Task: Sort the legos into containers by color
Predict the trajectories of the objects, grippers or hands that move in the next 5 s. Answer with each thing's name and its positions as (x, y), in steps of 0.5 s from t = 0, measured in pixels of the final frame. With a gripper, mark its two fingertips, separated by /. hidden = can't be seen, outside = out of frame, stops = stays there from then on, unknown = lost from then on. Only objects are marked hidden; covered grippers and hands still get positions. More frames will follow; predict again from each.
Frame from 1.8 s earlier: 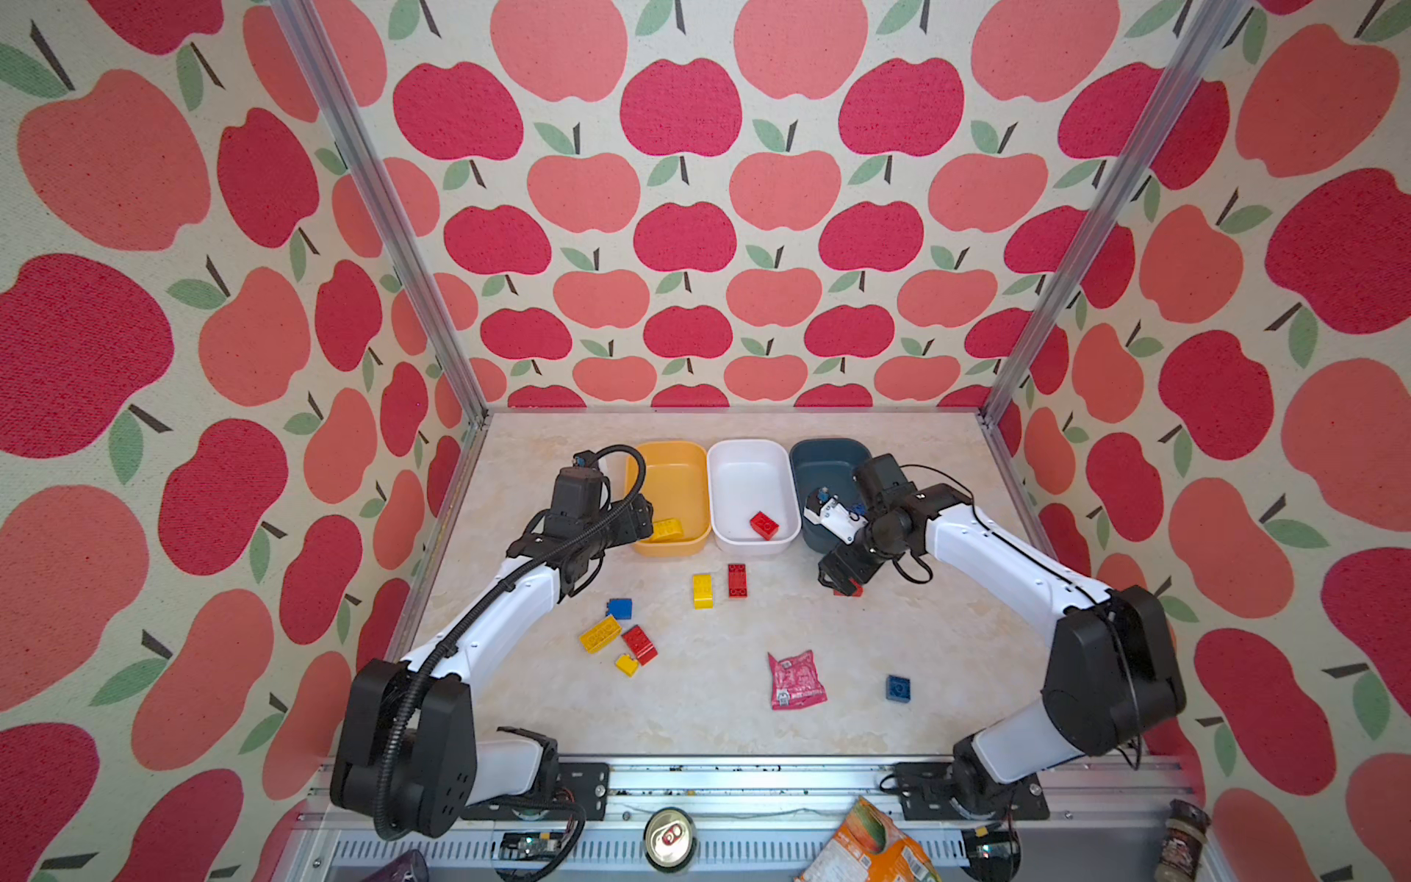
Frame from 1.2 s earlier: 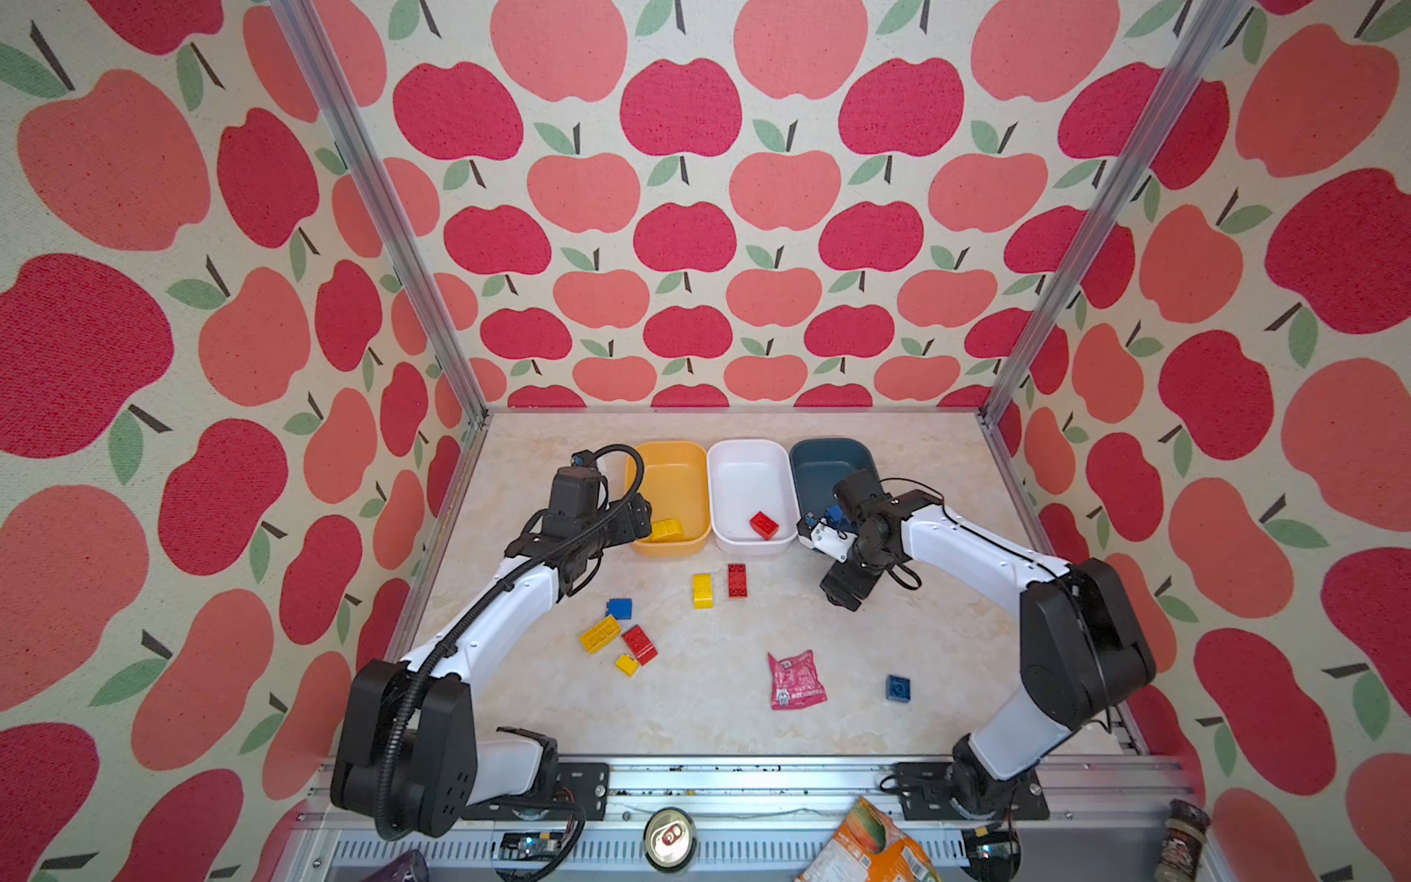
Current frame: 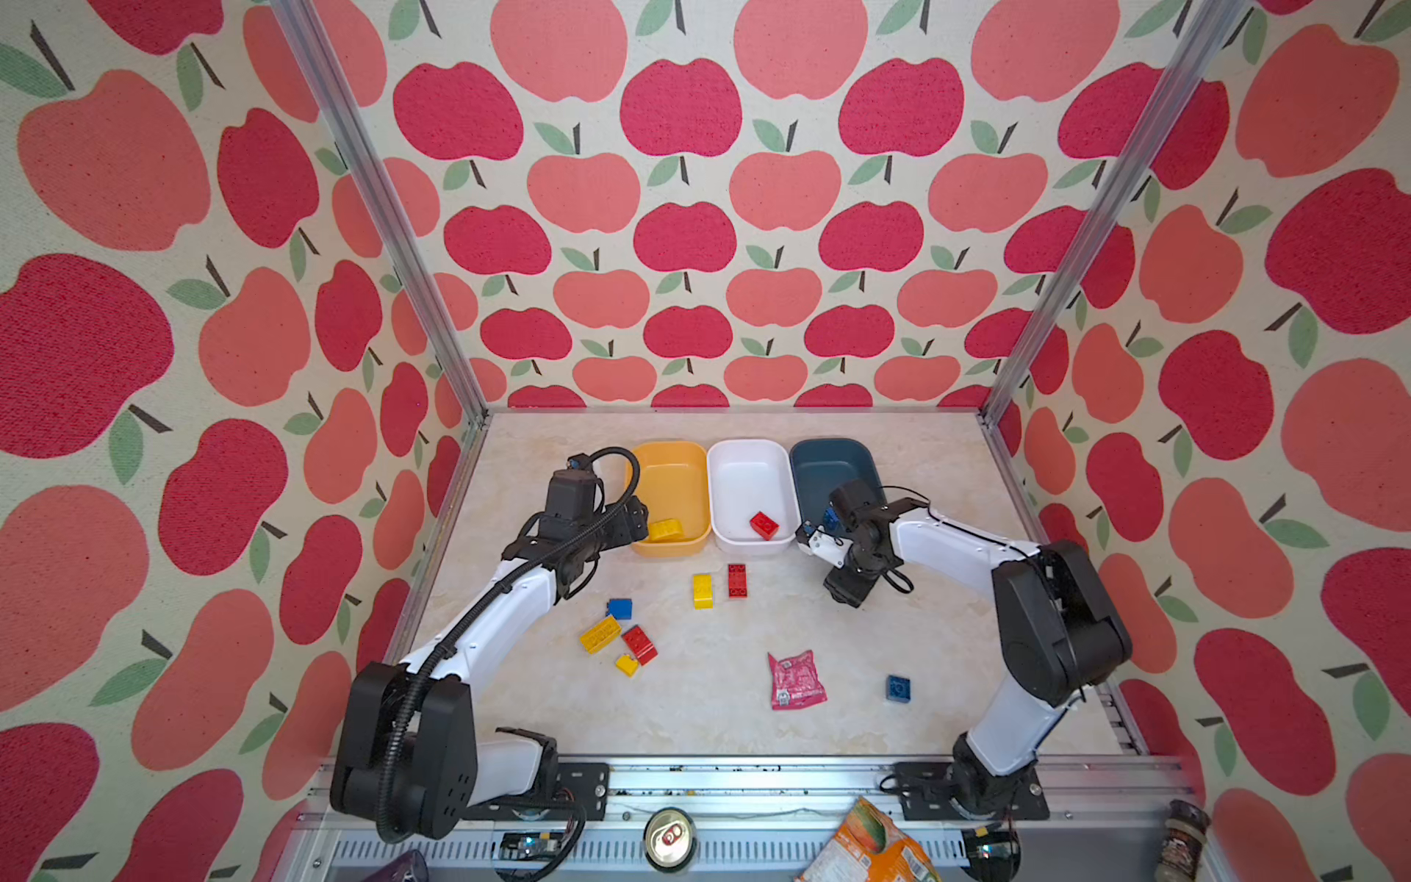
small red lego brick: hidden (851, 595) (850, 595) hidden hidden hidden (763, 505) stops
left gripper: (631, 542)/(648, 523) (629, 542)/(647, 523) (628, 542)/(646, 523) (628, 542)/(646, 523) (627, 543)/(645, 524) (626, 545)/(644, 525) (626, 546)/(644, 526) (649, 562)/(671, 548) (681, 582)/(711, 577) (690, 586)/(722, 586) (690, 592)/(718, 592)
right gripper: (829, 589)/(855, 604) (832, 587)/(857, 603) (832, 585)/(856, 601) (803, 559)/(828, 575) (765, 522)/(788, 536) (739, 494)/(762, 507) (742, 492)/(767, 509) (760, 504)/(784, 523) (788, 521)/(808, 541) (810, 523)/(832, 543) (815, 521)/(837, 541)

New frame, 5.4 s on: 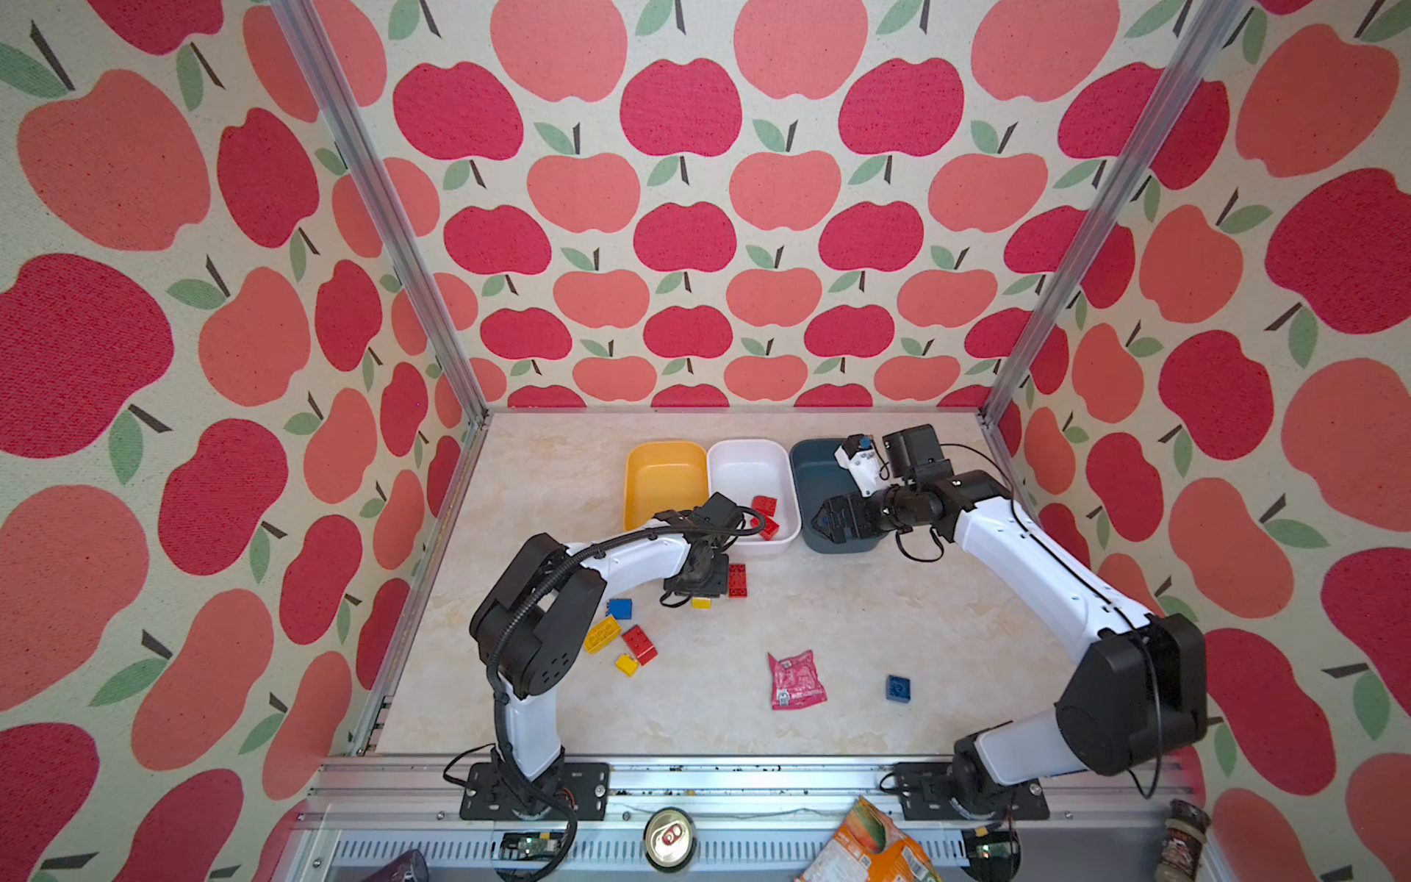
yellow lego brick: (701, 591) hidden hidden hidden (682, 527) (692, 527) stops
left gripper: (690, 593)/(714, 593) (685, 575)/(709, 575) (672, 548)/(697, 547) (659, 526)/(684, 524) (658, 524)/(687, 521) (657, 527)/(686, 523) (657, 534)/(684, 526) stops
right gripper: (816, 523)/(838, 542) (814, 521)/(837, 541) (814, 520)/(836, 540) (814, 520)/(836, 540) (818, 525)/(838, 546) (840, 576)/(853, 598) (859, 632)/(869, 653) (870, 667)/(892, 681) (878, 680)/(904, 689) (884, 684)/(908, 690) (872, 622)/(895, 632)

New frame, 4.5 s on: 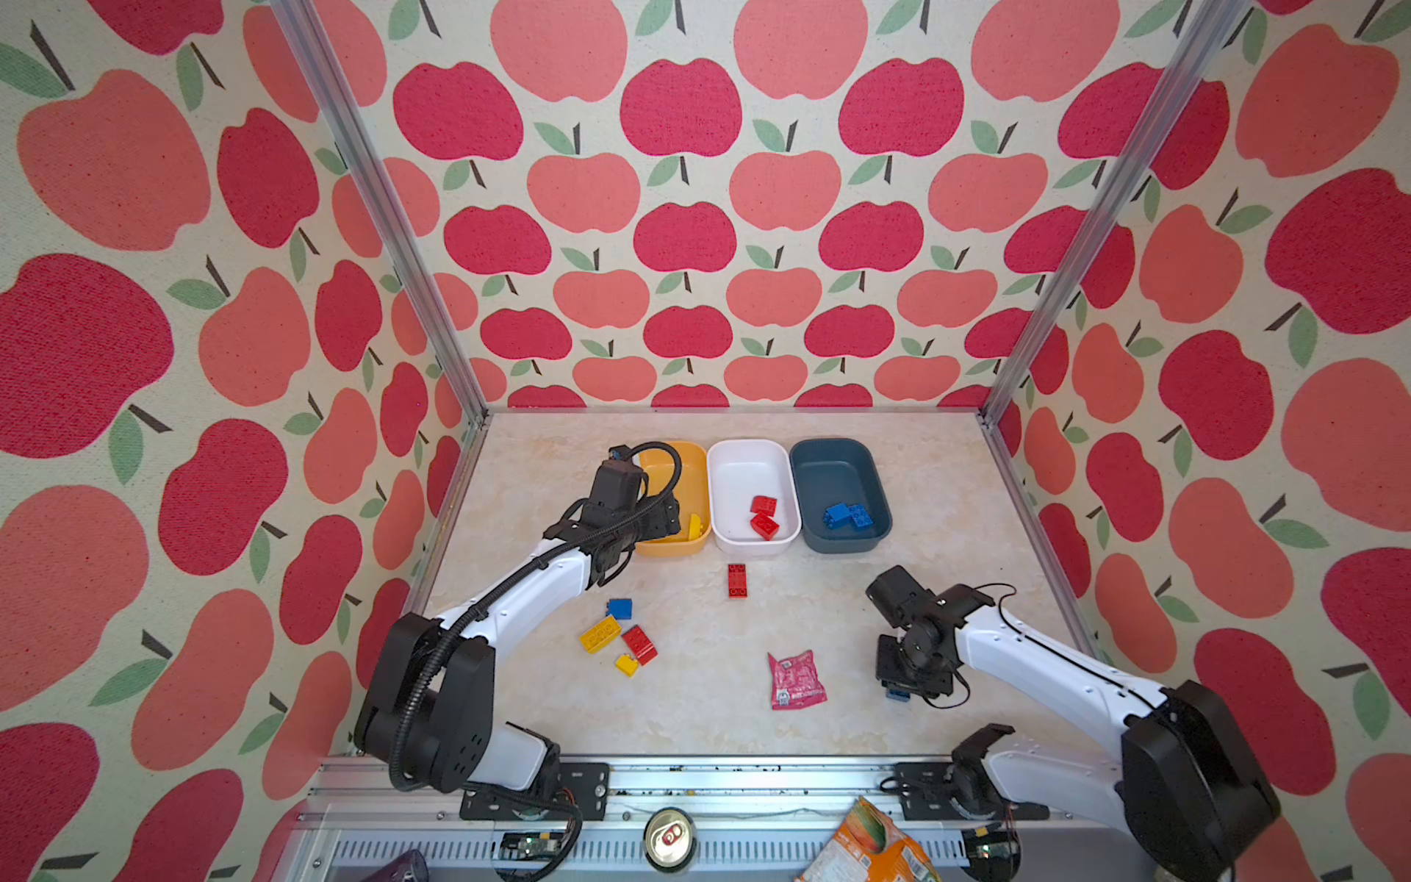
dark blue lego brick: (897, 688) hidden hidden hidden hidden hidden hidden hidden (847, 474) stops
left gripper: (655, 538)/(679, 527) (653, 541)/(677, 530) (651, 546)/(674, 534) (648, 551)/(670, 538) (646, 554)/(668, 538) (646, 556)/(668, 540) (643, 557)/(665, 541) (640, 561)/(662, 544) (635, 567)/(657, 549) stops
right gripper: (884, 684)/(908, 690) (872, 622)/(895, 632) (860, 557)/(881, 567) (848, 493)/(868, 502) (838, 487)/(858, 496) (837, 483)/(862, 494) (804, 512)/(829, 524) (757, 553)/(781, 564) (725, 582)/(752, 586) stops

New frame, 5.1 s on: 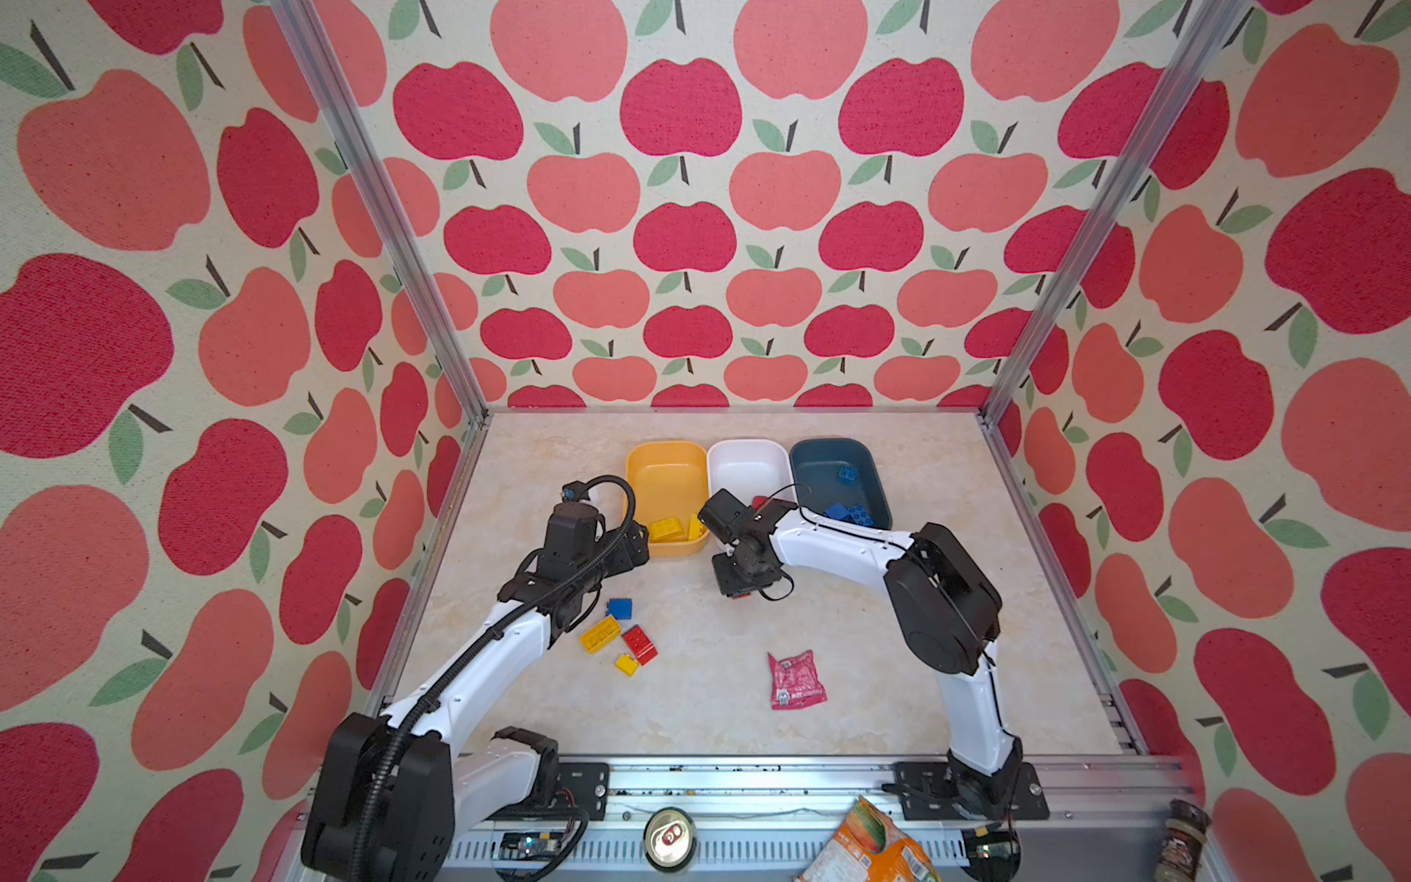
long red lego brick: (736, 582) hidden hidden hidden (739, 520) stops
left gripper: (628, 569)/(648, 551) (628, 569)/(648, 551) (628, 569)/(648, 551) (627, 572)/(647, 555) (626, 577)/(646, 559) (621, 588)/(641, 572) (609, 617)/(634, 605) (608, 622)/(640, 617) (598, 626)/(634, 622) (590, 631)/(625, 628) (589, 634)/(619, 633)
right gripper: (723, 589)/(747, 589) (723, 576)/(747, 576) (732, 544)/(756, 544) (739, 514)/(763, 514) (734, 509)/(763, 509) (737, 513)/(768, 513) (746, 524)/(777, 526) (767, 548)/(796, 552) (783, 561)/(811, 565) (792, 566)/(818, 570) (794, 567)/(820, 571)

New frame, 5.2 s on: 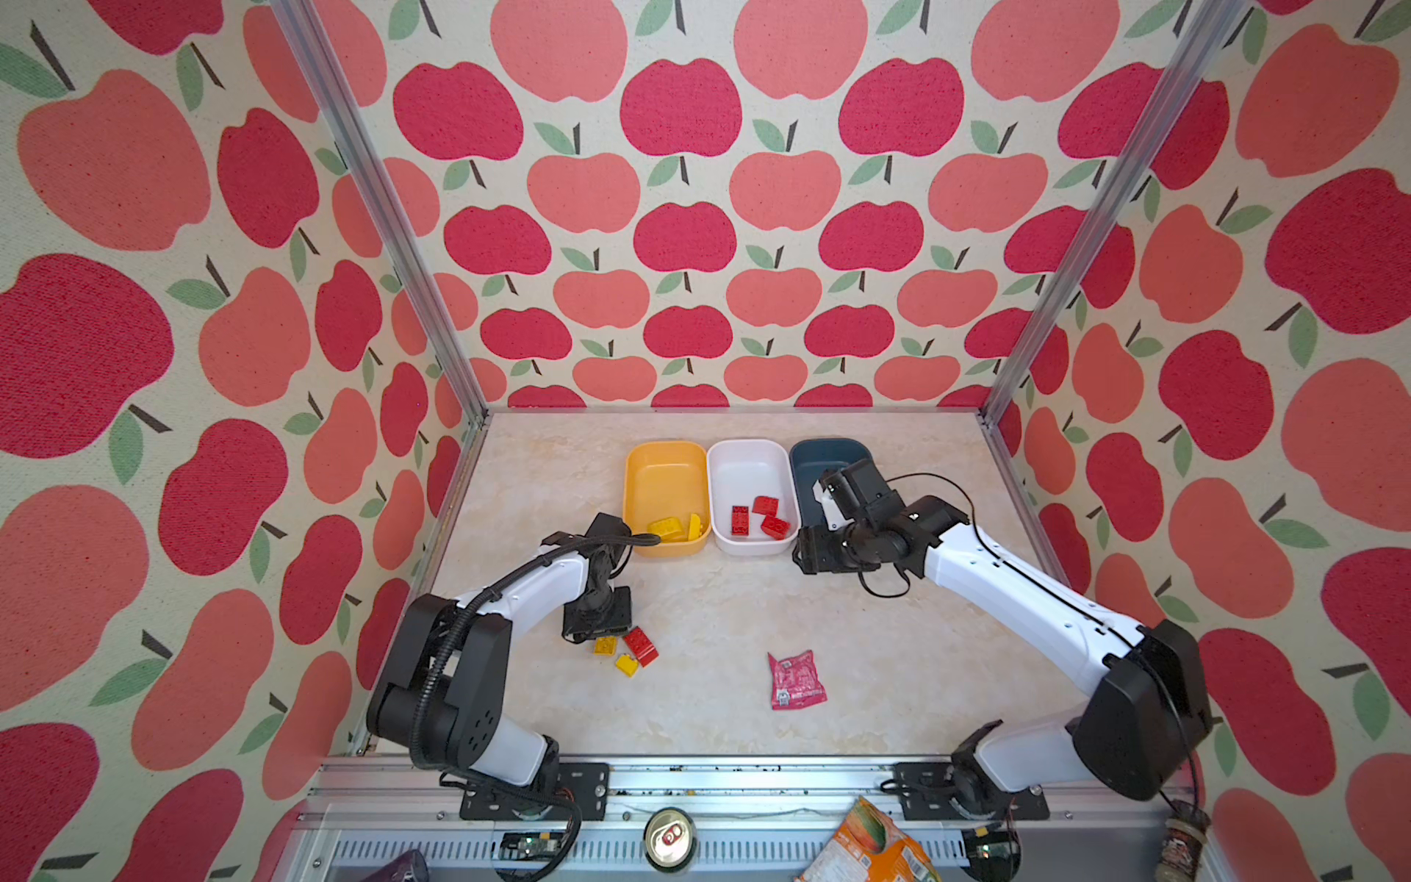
wide yellow lego brick: (602, 637) (606, 623) (621, 556) (662, 505) (676, 498) stops
left gripper: (589, 635)/(617, 635) (592, 622)/(621, 622) (608, 560)/(636, 560) (649, 507)/(678, 507) (655, 499)/(688, 499) (653, 513)/(687, 512) (638, 558)/(670, 556) (616, 601)/(647, 597) (609, 615)/(639, 610) stops

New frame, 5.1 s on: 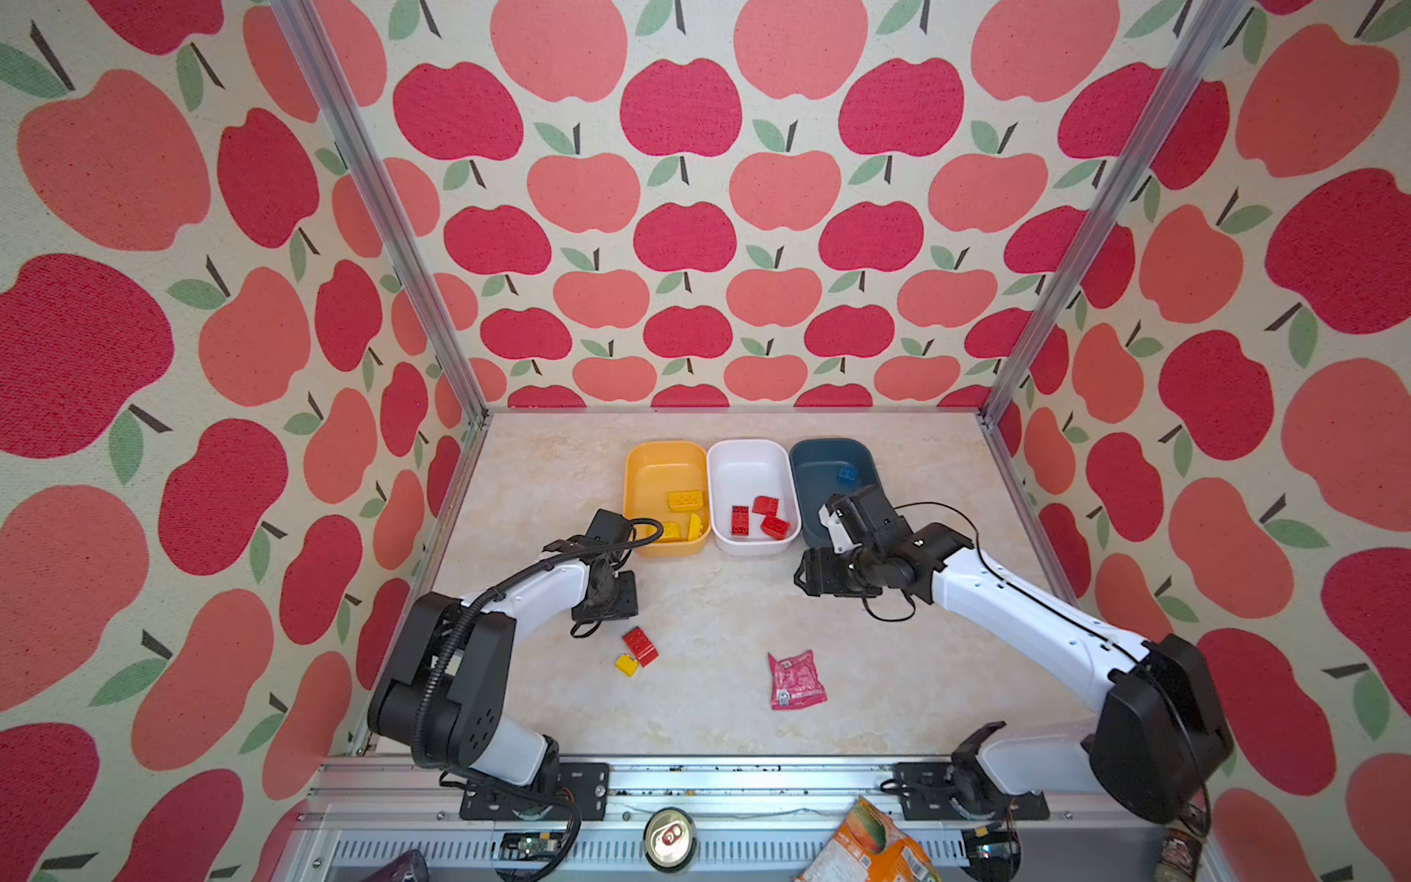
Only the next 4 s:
left gripper: (609, 615)/(633, 613) (613, 613)/(637, 611) (646, 584)/(670, 582) (723, 531)/(747, 531) (778, 506)/(800, 506) (803, 499)/(826, 499) (802, 505)/(829, 505) (788, 515)/(817, 515) (741, 546)/(769, 546)
right gripper: (794, 580)/(814, 595) (796, 582)/(816, 598) (818, 593)/(836, 611) (827, 598)/(844, 615) stops

